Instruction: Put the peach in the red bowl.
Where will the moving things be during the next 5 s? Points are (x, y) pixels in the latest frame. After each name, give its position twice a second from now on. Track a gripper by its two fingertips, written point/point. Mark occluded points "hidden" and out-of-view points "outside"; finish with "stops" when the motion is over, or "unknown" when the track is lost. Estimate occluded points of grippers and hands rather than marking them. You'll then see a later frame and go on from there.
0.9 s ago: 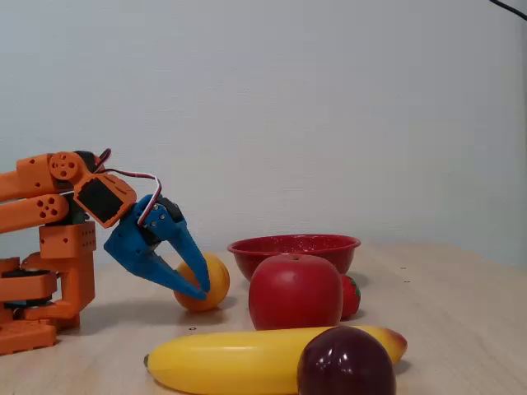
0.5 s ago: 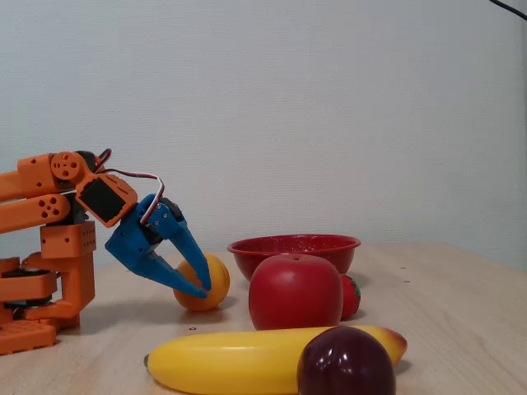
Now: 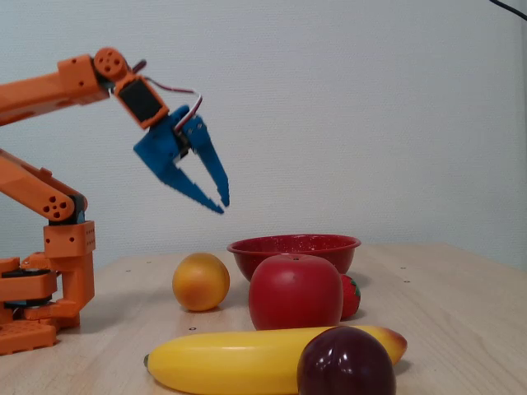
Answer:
yellow-orange peach: (201, 282) (201, 282) (201, 282) (201, 282) (201, 282) (207, 282) (212, 281) (214, 282) (225, 221) (249, 159) (274, 185)
blue robot gripper: (222, 212)/(227, 206) (194, 222)/(231, 211) (193, 252)/(261, 243) (182, 234)/(252, 230) (161, 237)/(231, 225) (174, 272)/(244, 268) (182, 295)/(252, 291) (184, 298)/(252, 297) (198, 241)/(262, 230) (228, 184)/(285, 158) (255, 203)/(308, 175)

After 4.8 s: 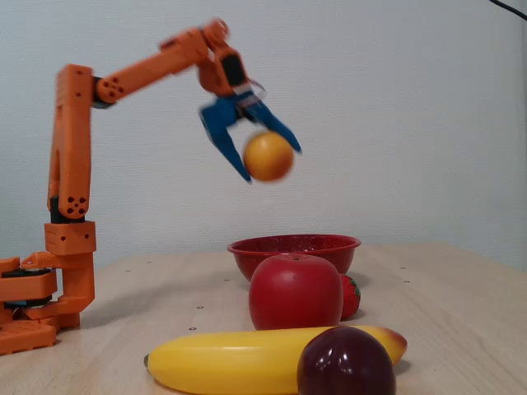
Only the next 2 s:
yellow-orange peach: (268, 156) (283, 227) (290, 254) (294, 253) (310, 255)
blue robot gripper: (250, 182)/(301, 152) (263, 234)/(318, 210) (273, 207)/(298, 195) (229, 207)/(233, 200) (204, 266)/(207, 260)

